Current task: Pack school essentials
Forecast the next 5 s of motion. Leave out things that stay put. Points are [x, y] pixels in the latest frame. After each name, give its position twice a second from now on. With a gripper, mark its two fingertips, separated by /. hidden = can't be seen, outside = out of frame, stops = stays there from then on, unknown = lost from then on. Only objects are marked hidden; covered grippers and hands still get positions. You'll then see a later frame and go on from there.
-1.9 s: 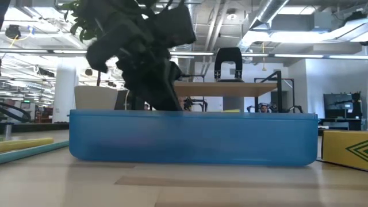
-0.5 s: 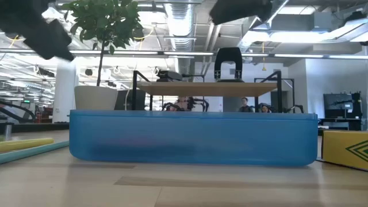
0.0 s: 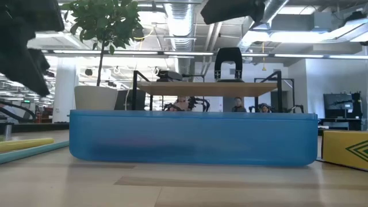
yellow pen: [18, 145] [24, 145] [29, 144] [36, 127] [82, 90] [159, 84] [191, 113] [188, 135] [187, 140] stops
robot's left gripper: [47, 93]/[41, 87] [30, 132]/[29, 128] [30, 153]/[30, 152] [36, 143]/[36, 143] [107, 66]/[107, 66] [183, 85]/[183, 85] [202, 107]/[201, 106] [168, 77]/[164, 76] [80, 74]/[69, 69] [58, 112]/[56, 109] [54, 145]/[54, 145]
robot's right gripper: [201, 16]/[205, 22] [202, 16]/[206, 22] [203, 15]/[206, 21] [203, 15]/[206, 21] [202, 21]/[206, 27] outside/[226, 0] outside/[230, 4] outside/[231, 6] stops

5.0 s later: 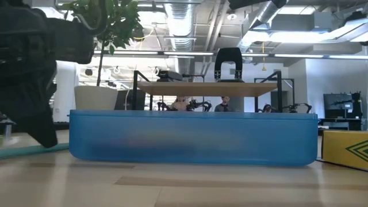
teal pencil: [24, 151] [24, 147] [29, 128] [34, 108] [110, 55] [173, 66] [194, 98] [197, 150] [199, 156] stops
robot's left gripper: [54, 145]/[54, 145] [46, 148]/[47, 149] [49, 145]/[49, 146] [50, 114]/[50, 114] [129, 43]/[129, 43] [184, 73]/[184, 73] [214, 109]/[214, 109] [205, 110]/[204, 107] [152, 19]/[146, 8] [95, 29]/[87, 14] [85, 36]/[76, 23]
robot's right gripper: [227, 0]/[230, 7] [226, 1]/[229, 8] [226, 1]/[229, 8] [226, 3]/[229, 9] [226, 3]/[229, 10] [226, 7]/[229, 13] [227, 7]/[230, 13] [227, 7]/[230, 13] [228, 7]/[231, 13] [224, 10]/[227, 15] [214, 31]/[218, 34]

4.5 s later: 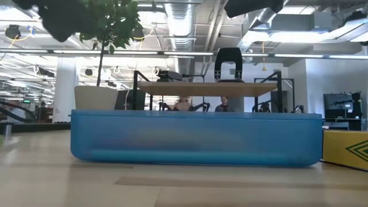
robot's left gripper: [95, 29]/[87, 14] [85, 36]/[76, 23] [48, 24]/[34, 9] [25, 37]/[9, 23] outside outside outside outside outside outside outside
robot's right gripper: [224, 10]/[227, 15] [214, 31]/[218, 34] [188, 72]/[193, 74] [186, 68]/[190, 71] [171, 47]/[176, 51] [159, 22]/[163, 29] [157, 21]/[161, 28] [155, 19]/[159, 26] [155, 20]/[159, 27] outside/[148, 3] [97, 38]/[104, 44]

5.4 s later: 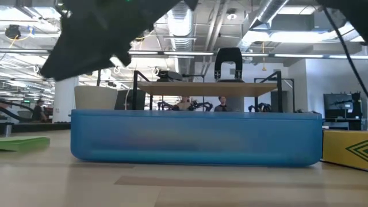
green sticky note pad: [10, 143] [25, 143] [35, 143] stops
robot's left gripper: outside outside [1, 126]/outside [21, 139]/outside [18, 148]/outside [4, 155]/outside [0, 149]/[0, 149] [15, 125]/[15, 125] [11, 107]/[10, 107] outside [0, 110]/outside
robot's right gripper: [44, 77]/[55, 79] [60, 125]/[61, 125] [67, 125]/[68, 124] [111, 57]/[111, 57] [110, 25]/[110, 25] outside outside outside [136, 3]/[137, 3] [122, 48]/[123, 49] [88, 44]/[88, 44]

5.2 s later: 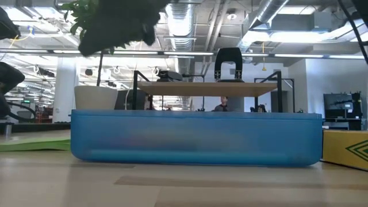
blue translucent pencil case: [196, 138] [196, 138] [196, 138] [196, 138] [196, 138] [196, 138] [202, 139] [207, 139] [219, 139] [229, 140] [229, 140]
yellow pen: [190, 140] [190, 140] [190, 140] [190, 140] [190, 140] [190, 140] [195, 140] [199, 140] [209, 140] [216, 141] [216, 141]
teal pencil: [199, 156] [199, 156] [199, 156] [199, 156] [199, 156] [199, 156] [203, 156] [207, 156] [219, 157] [228, 157] [228, 157]
green sticky note pad: [35, 144] [35, 144] [35, 144] [35, 144] [35, 144] [35, 144] [36, 144] [37, 144] [44, 143] [53, 143] [58, 140]
robot's left gripper: [2, 111]/outside outside outside outside outside outside [14, 144]/outside [25, 141]/[2, 145] [30, 139]/[9, 143] [34, 147]/[15, 154] [42, 138]/[22, 146]
robot's right gripper: [81, 50]/[82, 50] [69, 77]/[70, 77] [65, 73]/[65, 73] [66, 74]/[66, 74] [70, 88]/[70, 88] [76, 130]/[76, 130] [93, 134]/[93, 134] [90, 133]/[90, 133] [106, 138]/[106, 138] [99, 139]/[99, 139] [107, 142]/[107, 142]

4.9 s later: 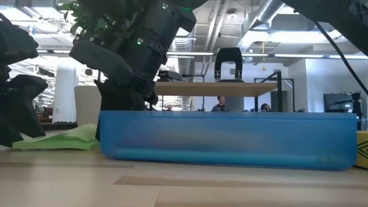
blue translucent pencil case: [229, 140] [229, 140] [229, 140] [241, 141] [244, 141] stops
yellow pen: [216, 141] [216, 141] [216, 141] [225, 141] stops
teal pencil: [228, 157] [228, 157] [228, 157] [239, 157] stops
green sticky note pad: [58, 140] [60, 140] [60, 140] [62, 143] [62, 143] [62, 143] [63, 143] [70, 140] [77, 130] [85, 122] [91, 118]
robot's left gripper: [42, 138]/[22, 146] [42, 137]/[22, 145] [42, 136]/[21, 145] [42, 135]/[20, 145] [44, 126]/[19, 139] [51, 121]/[23, 138] [56, 120]/[26, 140] [67, 129]/[42, 150] [67, 118]/[44, 140] [73, 95]/[59, 114] [82, 94]/[72, 108]
robot's right gripper: [101, 141]/[101, 141] [109, 143]/[109, 143] [111, 143]/[111, 143] [116, 145]/[116, 145] [121, 147]/[121, 147] [122, 147]/[122, 147] [120, 146]/[120, 146] [114, 146]/[114, 146] [109, 145]/[110, 145] [114, 146]/[114, 146] [114, 146]/[115, 146]

